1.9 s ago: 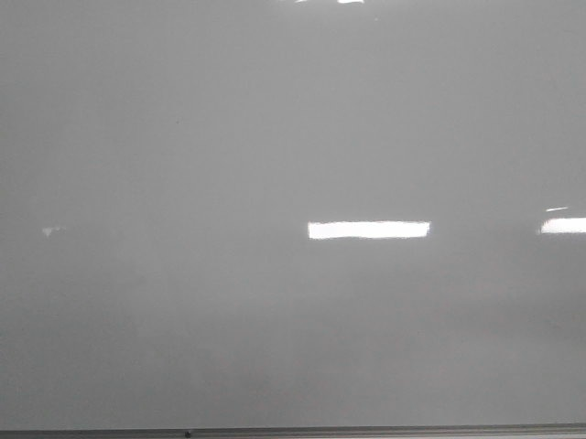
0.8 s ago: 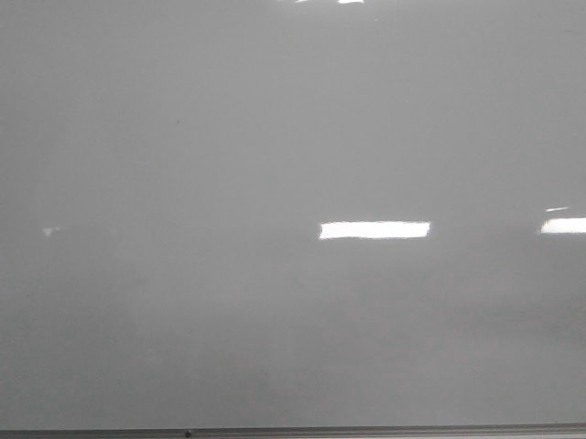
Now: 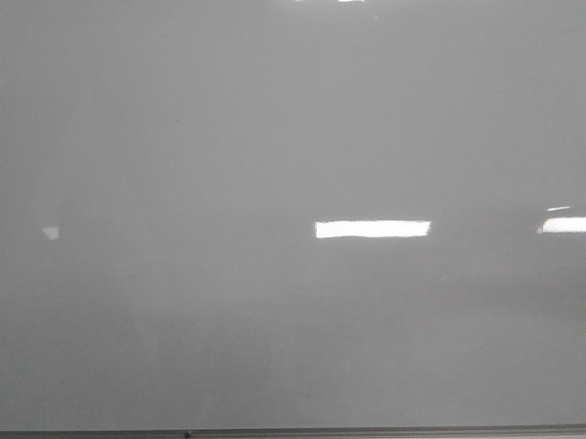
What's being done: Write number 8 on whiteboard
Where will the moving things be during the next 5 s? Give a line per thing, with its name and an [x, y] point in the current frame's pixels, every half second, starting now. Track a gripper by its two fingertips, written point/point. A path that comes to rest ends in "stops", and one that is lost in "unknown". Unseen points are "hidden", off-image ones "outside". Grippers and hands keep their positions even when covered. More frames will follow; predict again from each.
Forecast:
whiteboard marker with taped red magnet: hidden hidden hidden hidden hidden hidden hidden [91, 124] [198, 126] [202, 132] [196, 138]
robot's left gripper: outside outside outside outside outside outside/[1, 210] outside [88, 221]/[93, 229] [198, 238]/[197, 256] [203, 237]/[201, 255] [202, 231]/[200, 250]
robot's right gripper: outside outside outside outside outside outside outside outside [387, 41]/[406, 31] [155, 85]/[210, 68] [176, 106]/[195, 98]

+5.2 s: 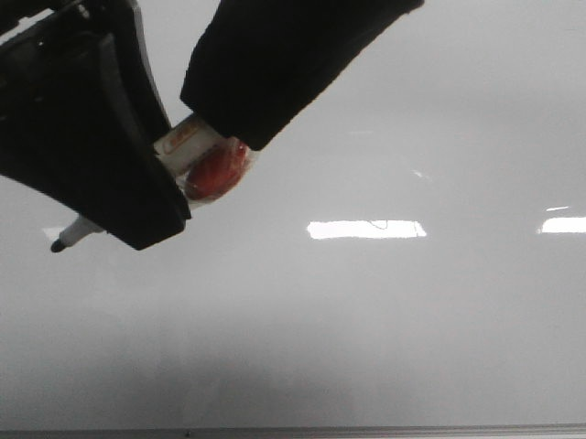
whiteboard marker with taped red magnet: [194, 140] [357, 154] [303, 81] [251, 95] [252, 123] [277, 140] [274, 133] [261, 122] [206, 92] [148, 47] [39, 57]
robot's left gripper: [200, 217]/[197, 262] [72, 158]/[74, 174] outside outside outside outside outside outside outside outside [15, 128]/outside
robot's right gripper: [177, 109]/[196, 101] [374, 124]/[384, 118] [326, 54]/[345, 58] [262, 68]/[279, 69] [244, 118]/[260, 119] [307, 169]/[323, 168] [230, 173]/[247, 172] [285, 102]/[302, 104] [211, 71]/[229, 72] [122, 14]/outside outside

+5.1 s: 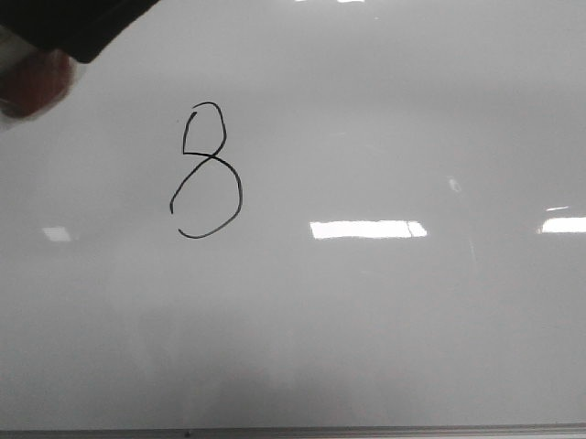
whiteboard marker with taped red magnet: [14, 59] [8, 77] [3, 94] hidden hidden hidden hidden hidden hidden hidden hidden
robot's left gripper: [10, 135]/outside [23, 163]/[18, 180] outside outside outside outside outside outside outside outside outside

